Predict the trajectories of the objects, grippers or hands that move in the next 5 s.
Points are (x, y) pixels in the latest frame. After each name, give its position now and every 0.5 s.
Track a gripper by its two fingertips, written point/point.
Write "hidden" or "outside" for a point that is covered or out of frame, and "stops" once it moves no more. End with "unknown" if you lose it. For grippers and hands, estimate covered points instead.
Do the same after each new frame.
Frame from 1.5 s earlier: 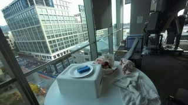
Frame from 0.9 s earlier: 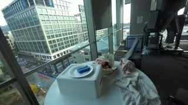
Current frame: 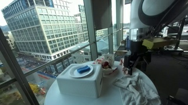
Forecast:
white towel: (137, 91) (137, 91) (137, 91) (137, 91) (137, 91) (137, 91) (137, 91) (135, 92) (131, 93) (129, 94) (126, 95)
gripper: (143, 70)/(131, 74) (136, 81)/(125, 86) (136, 89)/(126, 95) (136, 92)/(125, 97) (138, 104)/outside outside outside outside outside outside outside

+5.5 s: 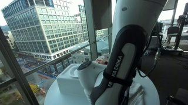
gripper: outside (111, 96)/outside (117, 82)/(108, 89) (118, 83)/(109, 90) (119, 79)/(113, 88) (115, 79)/(112, 88) (112, 84)/(110, 93) (110, 85)/(108, 93) (109, 85)/(108, 93) (109, 87)/(108, 94) (110, 91)/(109, 93)

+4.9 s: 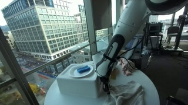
gripper: (110, 90)/(109, 94) (110, 92)/(110, 93) (112, 85)/(112, 86) (114, 77)/(113, 78) (116, 76)/(114, 78) (117, 77)/(111, 84) (117, 81)/(110, 86) (117, 80)/(109, 86) (118, 82)/(111, 88) (119, 82)/(111, 88) (120, 83)/(112, 88)

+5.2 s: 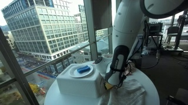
white towel: (125, 92) (122, 93) (121, 93) (121, 92) (121, 92) (121, 92) (122, 92) (123, 92) stops
gripper: (119, 84)/(111, 89) (116, 86)/(108, 91) (117, 84)/(108, 88) (120, 81)/(111, 84) (126, 79)/(117, 81) (128, 81)/(119, 84) (132, 80)/(123, 82) (136, 80)/(127, 81) (136, 78)/(127, 80) (129, 75)/(120, 77) (121, 76)/(112, 77)

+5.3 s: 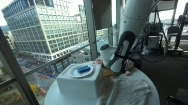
gripper: (118, 76)/(109, 78) (118, 78)/(110, 80) (121, 79)/(112, 81) (119, 80)/(110, 82) (116, 80)/(107, 81) (119, 79)/(110, 80) (126, 81)/(116, 83) (135, 82)/(125, 87) (134, 88)/(123, 92) (134, 97)/(122, 99) (137, 104)/outside

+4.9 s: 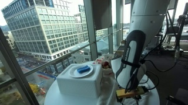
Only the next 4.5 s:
white towel: (124, 92) (124, 92) (125, 92) (127, 92) (128, 92) stops
gripper: (137, 104)/outside outside outside outside outside (150, 104)/outside (148, 103)/outside (147, 101)/(133, 104) outside outside

